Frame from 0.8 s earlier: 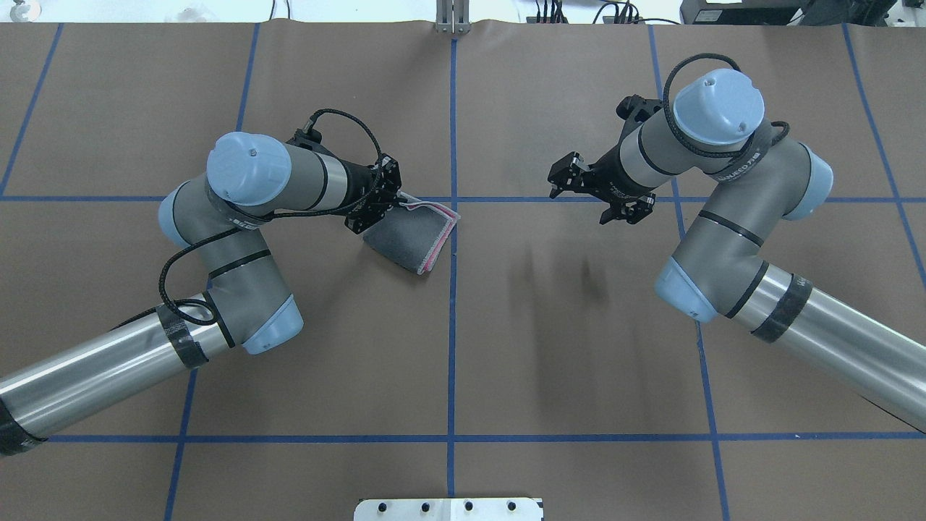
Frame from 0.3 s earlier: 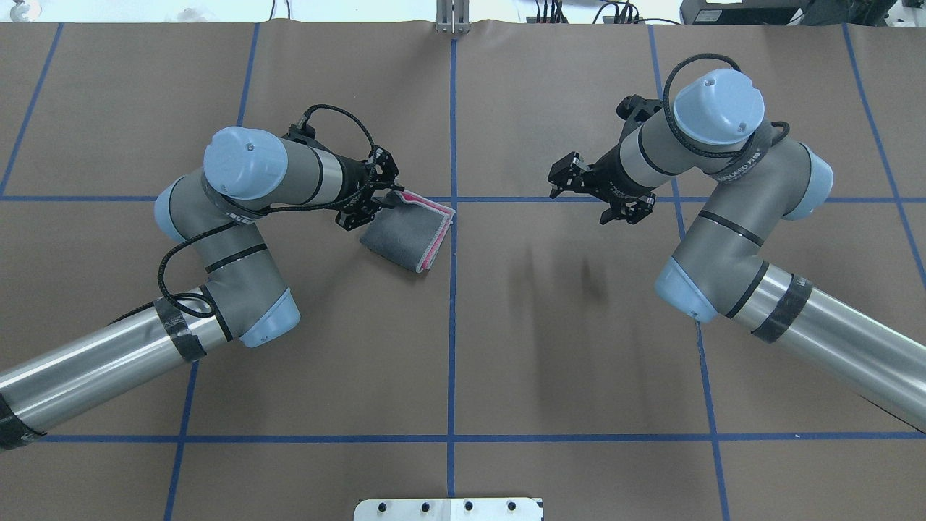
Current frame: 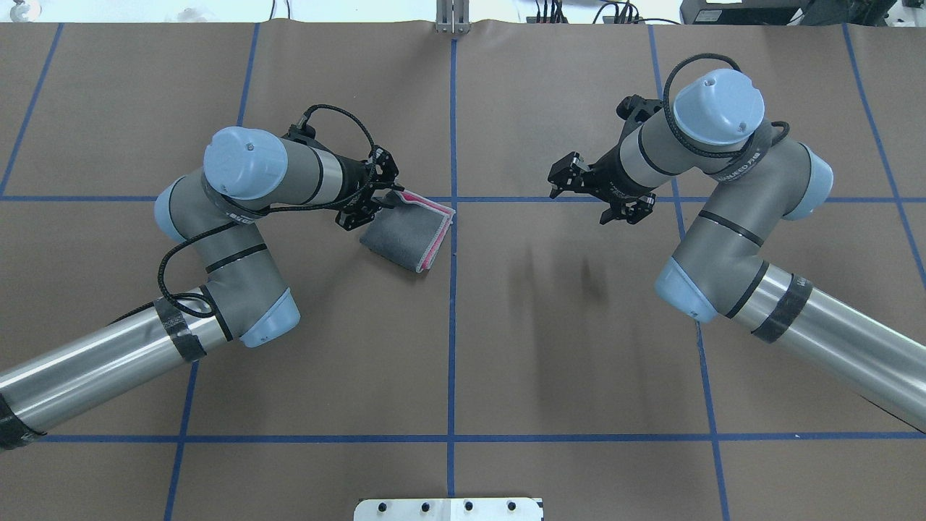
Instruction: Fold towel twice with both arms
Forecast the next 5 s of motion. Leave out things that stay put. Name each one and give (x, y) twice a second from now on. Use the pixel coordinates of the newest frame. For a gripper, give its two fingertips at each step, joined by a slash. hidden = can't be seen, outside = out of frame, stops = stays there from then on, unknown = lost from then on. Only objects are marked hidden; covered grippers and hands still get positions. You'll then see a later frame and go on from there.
robot's left gripper: (382, 205)/(399, 174) (381, 208)/(405, 162) (386, 228)/(410, 184) (381, 236)/(406, 193) (387, 229)/(412, 185) (372, 195)/(398, 146) (304, 145)/(342, 106) (197, 119)/(249, 104) (79, 125)/(133, 130) outside/(25, 140) outside
robot's right gripper: (553, 195)/(599, 218) (552, 194)/(598, 218) (551, 190)/(597, 214) (551, 181)/(597, 206) (558, 161)/(604, 187) (587, 128)/(634, 155) (665, 97)/(719, 112) (743, 100)/(805, 94) (821, 106)/(883, 94) (893, 106)/outside (907, 110)/outside

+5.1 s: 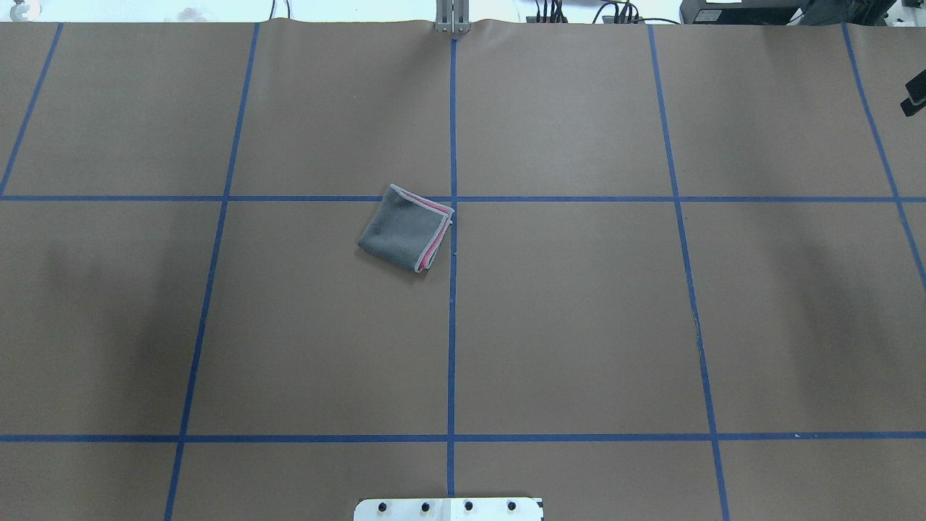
robot's right gripper: (908, 112)/outside outside outside outside outside outside outside stops

